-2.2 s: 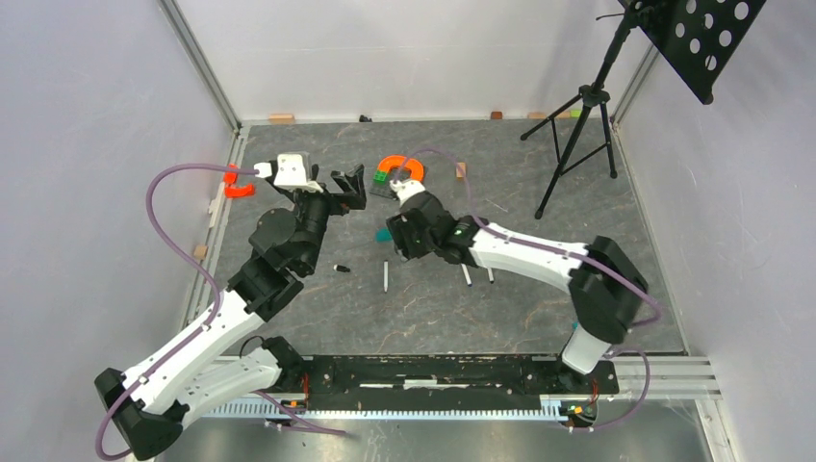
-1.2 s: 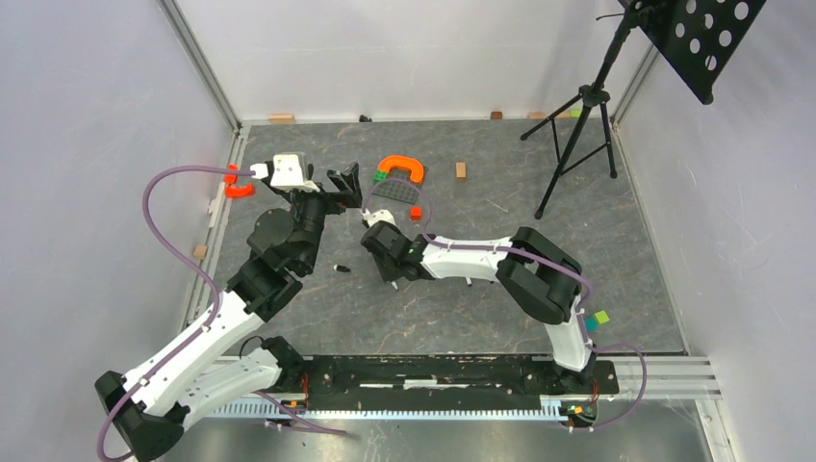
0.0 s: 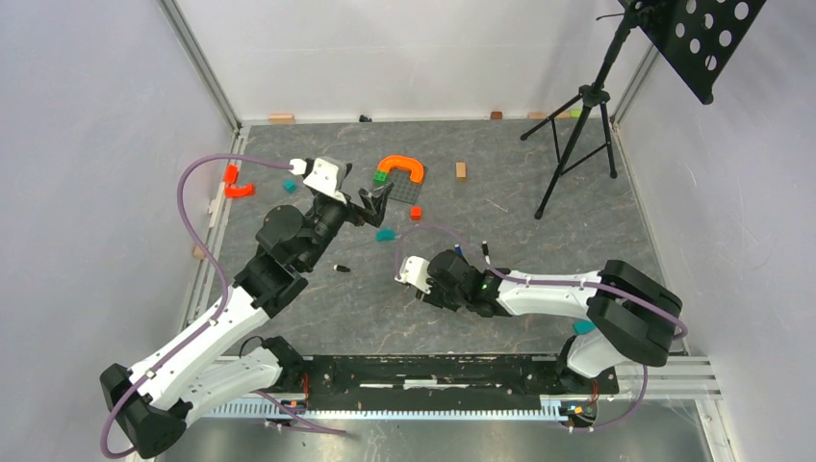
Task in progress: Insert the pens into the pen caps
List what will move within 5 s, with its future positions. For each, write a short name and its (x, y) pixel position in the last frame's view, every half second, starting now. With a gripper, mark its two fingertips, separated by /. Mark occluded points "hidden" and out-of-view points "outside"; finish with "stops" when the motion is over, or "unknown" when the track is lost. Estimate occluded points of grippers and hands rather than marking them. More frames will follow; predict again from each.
white marker pen: hidden (444, 297) (444, 297) (444, 297) (444, 297) (444, 297) hidden hidden hidden (457, 233) (454, 219)
robot's left gripper: (354, 164)/(391, 181) (396, 184)/(420, 219) (432, 252)/(430, 286) (423, 287)/(418, 307) (431, 283)/(427, 300) (435, 288)/(433, 295) (438, 292)/(437, 295) (437, 294)/(437, 294) (444, 276)/(444, 276) (448, 233)/(448, 233) (450, 225)/(450, 225)
robot's right gripper: (437, 298)/(441, 285) (471, 246)/(494, 235) (508, 247)/(538, 244) (510, 247)/(540, 245) (521, 248)/(552, 247) (526, 249)/(557, 249) (529, 249)/(560, 249) (530, 242)/(561, 243) (535, 223)/(563, 224) (505, 214)/(530, 209) (465, 231)/(482, 211)

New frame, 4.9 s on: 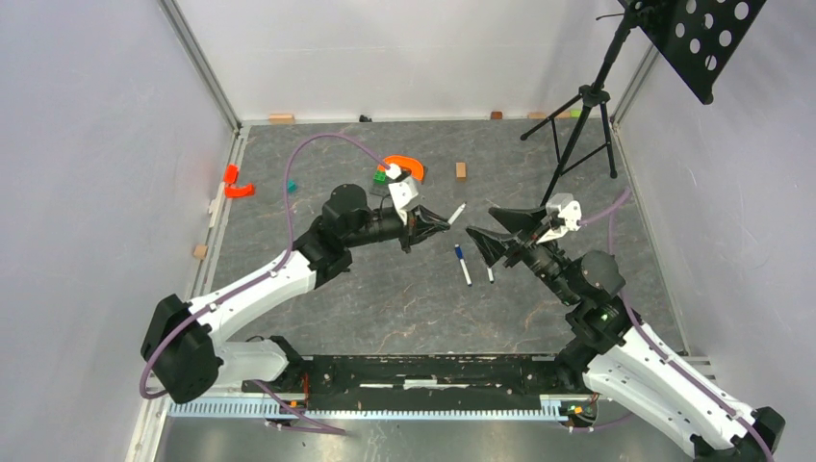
white marker pen: (454, 217) (456, 227) (456, 233) (456, 235) (458, 228) (457, 225) (454, 225) (451, 224) stops
robot's left gripper: (450, 224)/(450, 224) (452, 234)/(452, 234) (453, 238)/(453, 238) (453, 241)/(453, 241) (454, 226)/(454, 253) (456, 235)/(456, 248) (457, 239)/(457, 239) stops
robot's right gripper: (468, 225)/(489, 208) (456, 235)/(466, 218) (453, 239)/(459, 225) (452, 232)/(452, 231) (459, 216)/(459, 216) (453, 220)/(453, 220) (450, 221)/(451, 220) (446, 236)/(455, 212) (446, 236)/(452, 216) (440, 228)/(443, 220) (438, 227)/(438, 224)

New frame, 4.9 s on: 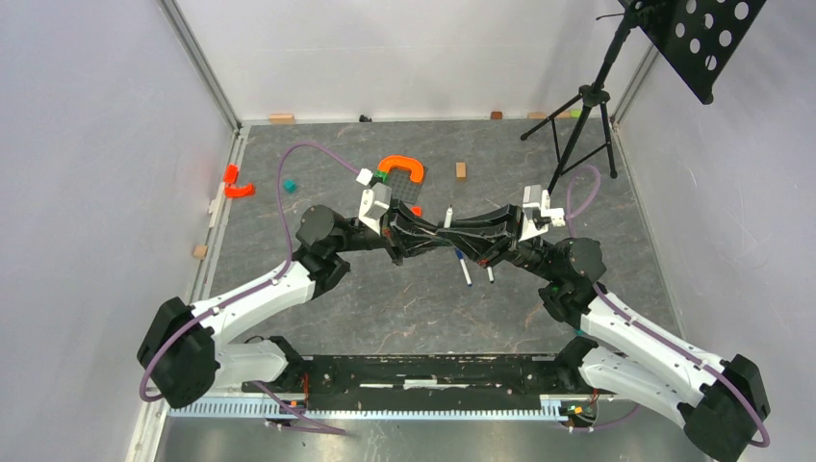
white marker pen: (447, 221) (448, 221) (449, 221) (454, 218) (479, 204) (509, 210) (515, 230) (513, 240) (515, 245) stops
robot's left gripper: (455, 238)/(455, 238) (455, 238)/(455, 238) (456, 238)/(456, 238) (456, 231)/(456, 244) (440, 199)/(455, 227) (395, 168)/(426, 175) (360, 199)/(387, 182) (325, 269)/(342, 243) (322, 286)/(336, 259) (333, 285)/(342, 266) (335, 284)/(343, 264)
robot's right gripper: (438, 227)/(439, 224) (436, 230)/(438, 222) (436, 228)/(438, 220) (437, 223)/(437, 221) (465, 207)/(466, 205) (504, 210)/(506, 209) (506, 235)/(508, 235) (505, 245)/(507, 245) (506, 251)/(508, 250) stops

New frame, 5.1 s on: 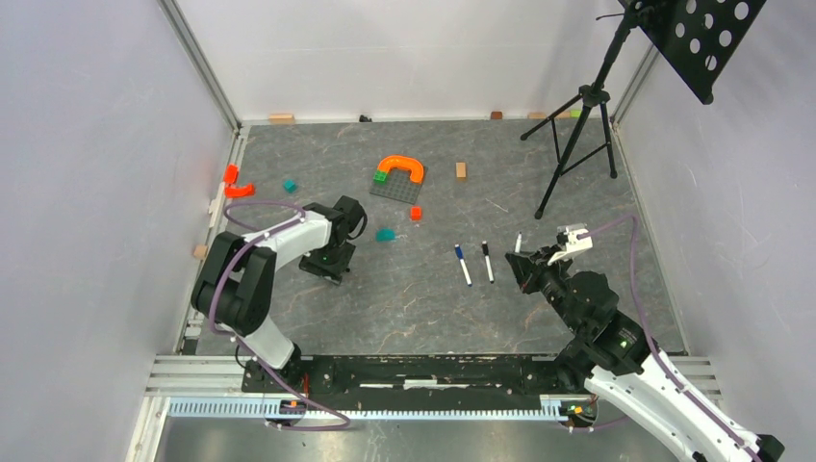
white marker pen: (518, 248) (514, 248) (511, 249) (507, 247) (498, 244) (487, 244) (476, 244) (466, 244) (460, 245) (444, 241) (422, 232)
black pen cap: (342, 268) (346, 261) (350, 251) (351, 224) (358, 189) (372, 186) (386, 182) (398, 180) (403, 181) (407, 182) (412, 184)
robot's left gripper: (335, 282)/(343, 264) (336, 269)/(338, 266) (349, 251)/(351, 248) (345, 216)/(347, 214) (357, 180)/(360, 179) (390, 168)/(392, 168) (390, 172)/(392, 172) (399, 172)/(400, 173) (404, 175)/(405, 176) (409, 175)/(410, 176) (412, 175)/(412, 176)
robot's right gripper: (508, 252)/(510, 252) (507, 255)/(508, 254) (504, 255)/(506, 255) (500, 252)/(502, 252) (492, 249)/(494, 249) (477, 249)/(479, 248) (462, 250)/(464, 249) (458, 250)/(460, 249) (453, 253)/(454, 252) (433, 250)/(435, 249) (414, 237)/(415, 236)

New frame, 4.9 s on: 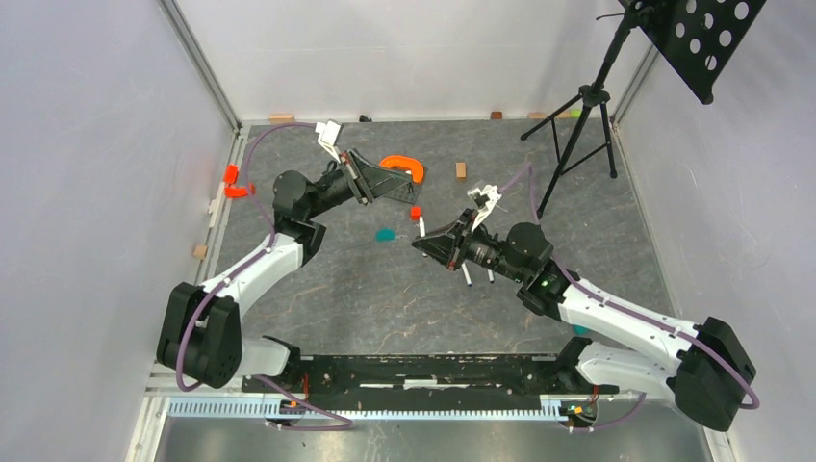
black pen cap: (411, 182) (423, 192) (435, 203) stops
robot's left gripper: (411, 175)/(411, 176) (424, 183)/(424, 183) (436, 195)/(436, 196) stops

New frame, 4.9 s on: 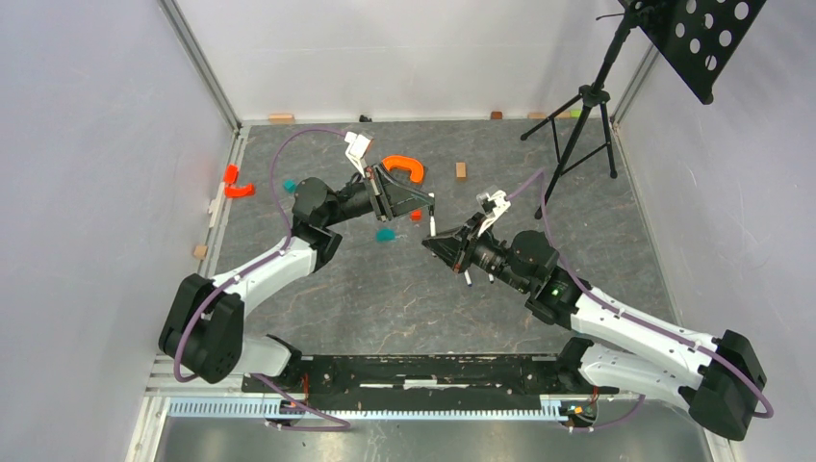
white marker pen: (432, 232) (431, 230) (431, 227) (429, 218) (427, 210) (429, 205) (430, 200) (443, 203) (456, 206) (467, 203) (451, 221)
black pen cap: (431, 204) (431, 204) (430, 202) (426, 195) (425, 188) (425, 182) (426, 176) (442, 180) (458, 183) (470, 180) (449, 199)
robot's left gripper: (434, 198)/(434, 198) (433, 197)/(433, 198) (433, 196)/(433, 197) (428, 186)/(428, 187) (426, 182)/(427, 183) (425, 180)/(426, 179) (428, 172)/(429, 173) (434, 175)/(434, 177) (438, 192)/(437, 195) (442, 211)/(438, 232) (419, 190)/(431, 204)
robot's right gripper: (425, 238)/(426, 237) (423, 234)/(424, 233) (424, 230)/(425, 229) (421, 218)/(422, 217) (424, 213)/(425, 212) (426, 207)/(428, 206) (423, 202)/(424, 201) (426, 206)/(426, 204) (433, 224)/(432, 223) (454, 203)/(454, 200) (453, 212)/(454, 211)

